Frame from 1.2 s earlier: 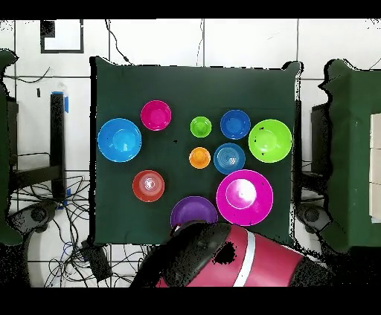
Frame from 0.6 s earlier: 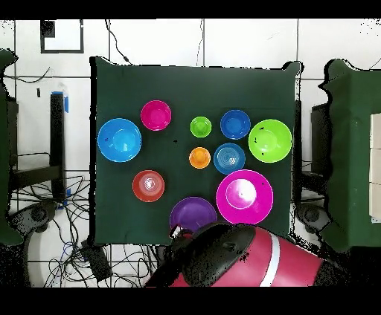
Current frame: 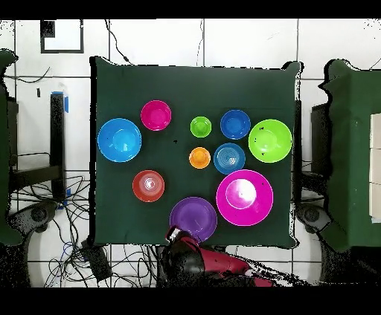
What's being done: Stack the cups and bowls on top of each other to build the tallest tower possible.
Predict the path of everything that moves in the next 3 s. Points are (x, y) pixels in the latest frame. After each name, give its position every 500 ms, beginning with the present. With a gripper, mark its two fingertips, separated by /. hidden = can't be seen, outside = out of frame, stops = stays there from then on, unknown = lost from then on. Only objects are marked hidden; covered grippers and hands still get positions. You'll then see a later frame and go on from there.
gripper: (178, 227)/(187, 233) (180, 226)/(189, 233) (177, 230)/(186, 237) (170, 230)/(179, 236) (163, 228)/(173, 233) (163, 223)/(172, 228) (168, 216)/(178, 221)

